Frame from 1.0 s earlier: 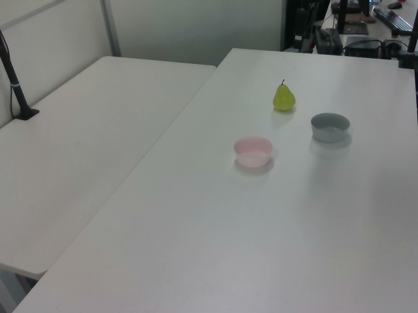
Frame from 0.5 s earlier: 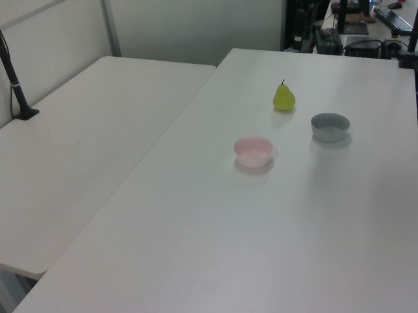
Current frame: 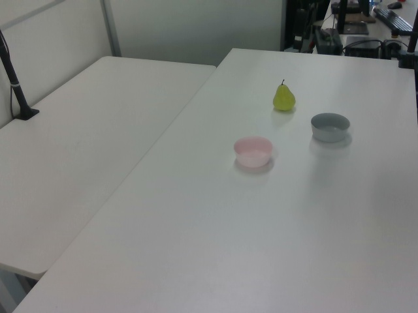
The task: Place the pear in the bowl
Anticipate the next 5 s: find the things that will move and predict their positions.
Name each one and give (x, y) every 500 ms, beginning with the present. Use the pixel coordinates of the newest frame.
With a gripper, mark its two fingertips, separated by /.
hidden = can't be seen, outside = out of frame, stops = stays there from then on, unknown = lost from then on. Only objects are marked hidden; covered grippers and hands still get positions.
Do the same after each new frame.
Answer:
green pear: (284, 98) (284, 98) (284, 98) (284, 98) (284, 98) (284, 98) (284, 98) (283, 99) (284, 94) (285, 78) (277, 76)
gripper: (305, 39)/(297, 49) (305, 35)/(304, 46) (301, 36)/(298, 49) (292, 62)/(286, 75) (293, 78)/(284, 90) (292, 85)/(283, 98) (288, 92)/(280, 104) (285, 95)/(278, 104) (283, 93)/(277, 103) (286, 75)/(281, 84) (276, 70)/(270, 80)

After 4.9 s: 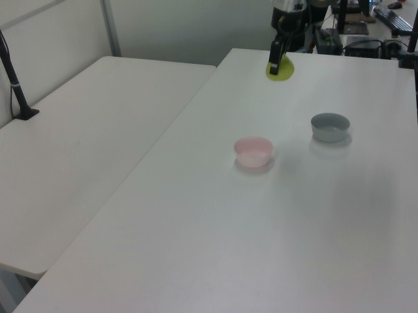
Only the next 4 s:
green pear: (280, 67) (267, 103) (258, 130) (255, 144) stops
gripper: (280, 64)/(274, 74) (266, 99)/(261, 111) (258, 124)/(251, 137) (254, 137)/(248, 151) (255, 138)/(248, 153) (255, 132)/(246, 150) (260, 104)/(249, 121) (291, 58)/(277, 71) (319, 34)/(309, 43)

